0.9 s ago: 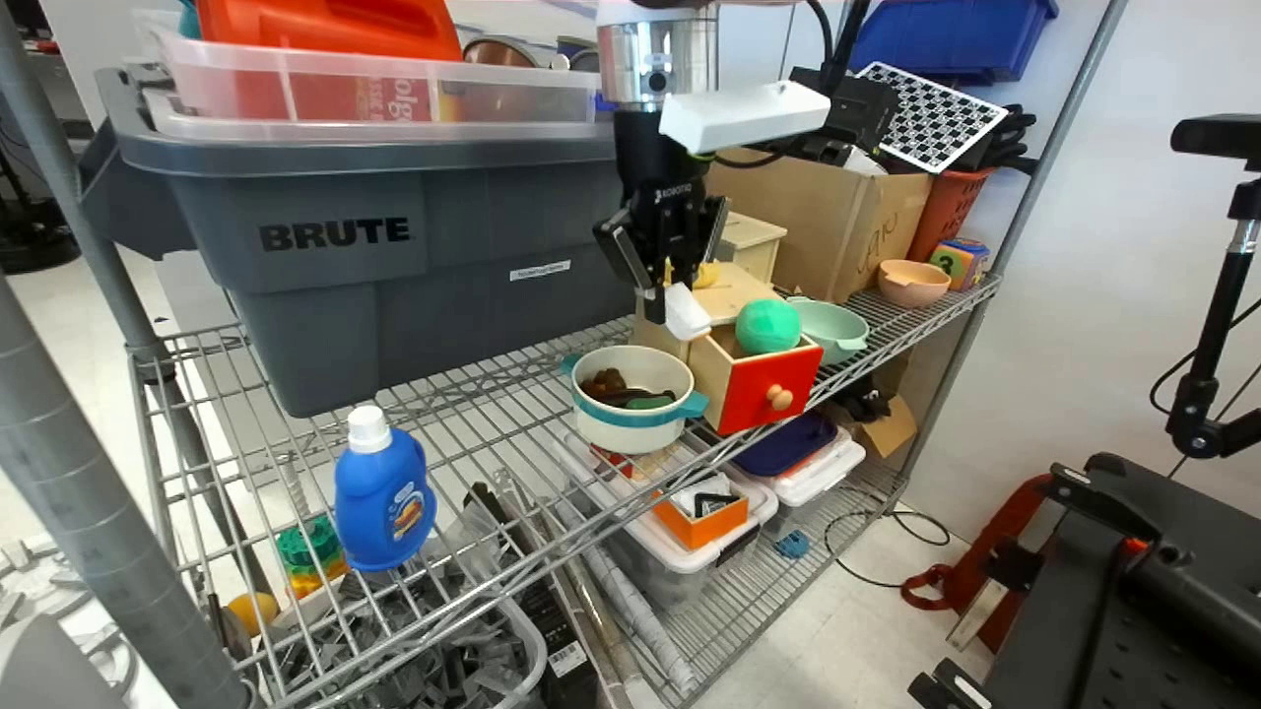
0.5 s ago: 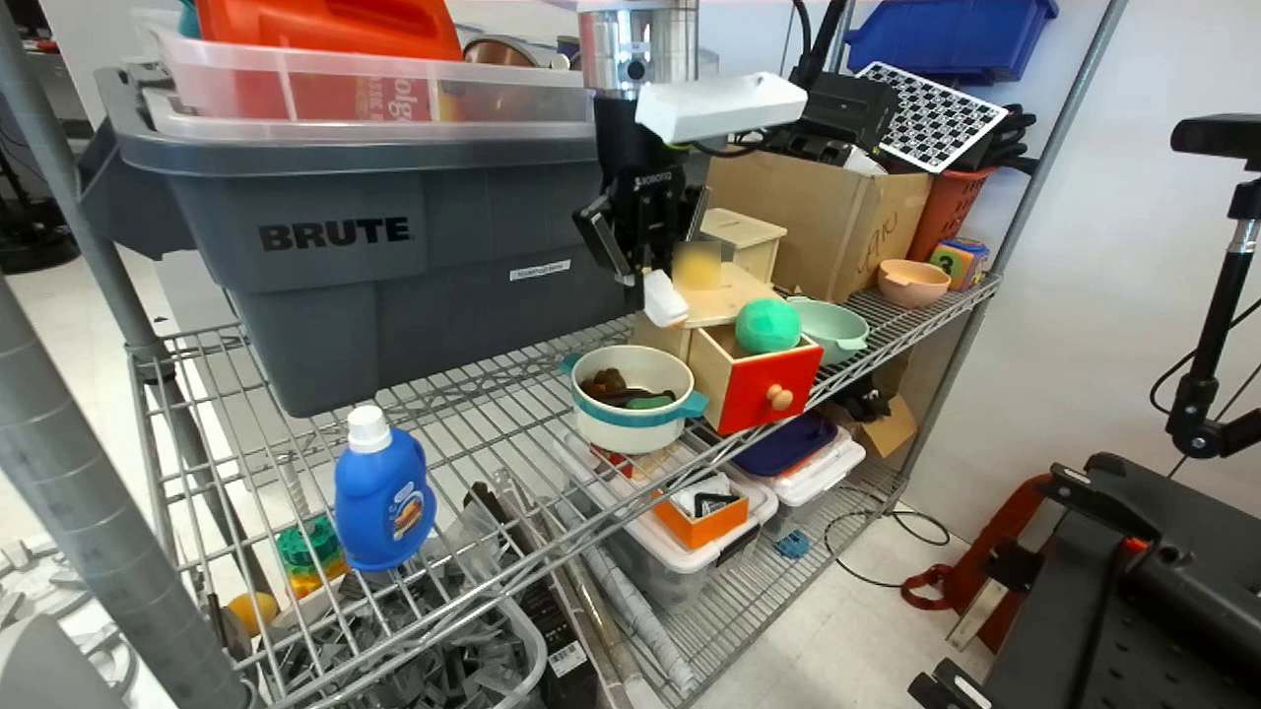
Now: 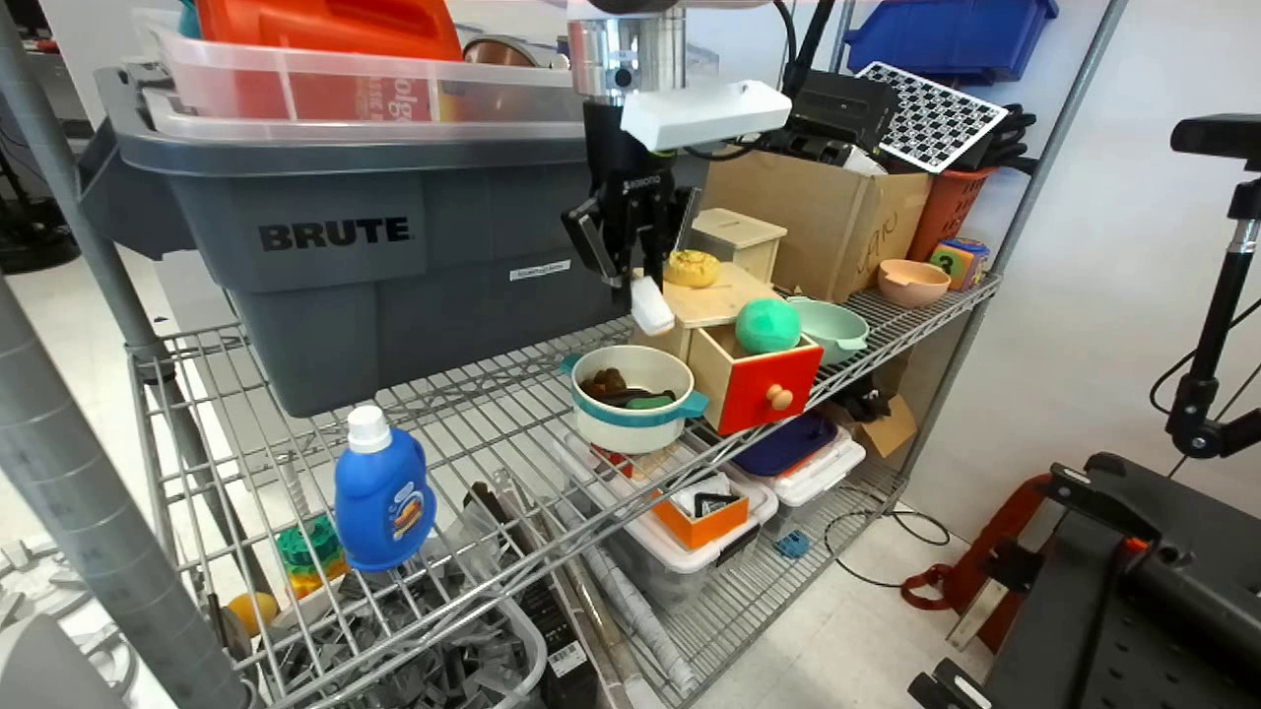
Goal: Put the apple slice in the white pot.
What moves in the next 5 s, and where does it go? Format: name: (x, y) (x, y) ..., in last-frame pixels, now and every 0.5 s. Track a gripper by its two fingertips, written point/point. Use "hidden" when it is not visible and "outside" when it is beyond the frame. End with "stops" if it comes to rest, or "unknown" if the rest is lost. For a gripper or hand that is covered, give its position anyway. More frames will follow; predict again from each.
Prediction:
white and red apple slice: (648, 305) (648, 373) stops
gripper: (651, 293)/(623, 305) (664, 268)/(598, 292) (700, 250)/(631, 275) (756, 235)/(685, 264) (810, 226)/(733, 258) (891, 200)/(814, 236) (984, 195)/(907, 250) (1061, 130)/(980, 179) (1120, 95)/(1036, 134) stops

